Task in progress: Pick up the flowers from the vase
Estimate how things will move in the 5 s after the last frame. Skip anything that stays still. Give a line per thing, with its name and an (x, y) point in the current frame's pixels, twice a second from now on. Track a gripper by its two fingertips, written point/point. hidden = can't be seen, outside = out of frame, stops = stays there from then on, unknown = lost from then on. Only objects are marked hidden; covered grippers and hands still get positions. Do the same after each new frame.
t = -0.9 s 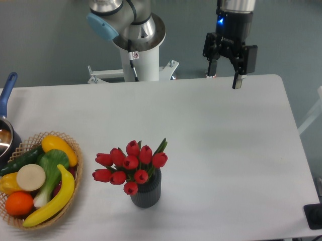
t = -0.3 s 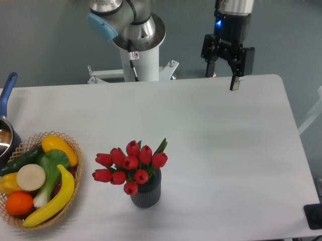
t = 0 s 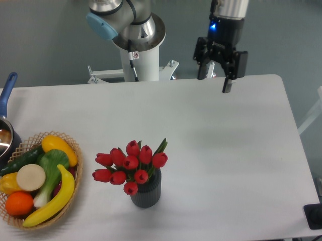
gripper: (226, 92)/(203, 80) (211, 96)/(185, 84) (189, 106)/(164, 93) (178, 112)/(150, 97) (173, 135)/(146, 118) (174, 159)/(148, 140) (168, 168)/(143, 147) (156, 171)/(133, 150) (152, 176)/(130, 154) (150, 180)/(128, 158) (145, 182)/(124, 158)

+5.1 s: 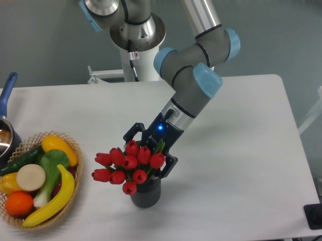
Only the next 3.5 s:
red tulip bouquet: (131, 167) (127, 163) (127, 161) (130, 157) (133, 149) (138, 139) (146, 129) (155, 123)
gripper: (144, 182)/(123, 158) (138, 179)/(124, 163) (138, 177)/(125, 163) (143, 176)/(128, 162) (140, 170)/(124, 155) (141, 166)/(123, 150) (152, 153)/(131, 137) (164, 145)/(141, 129)

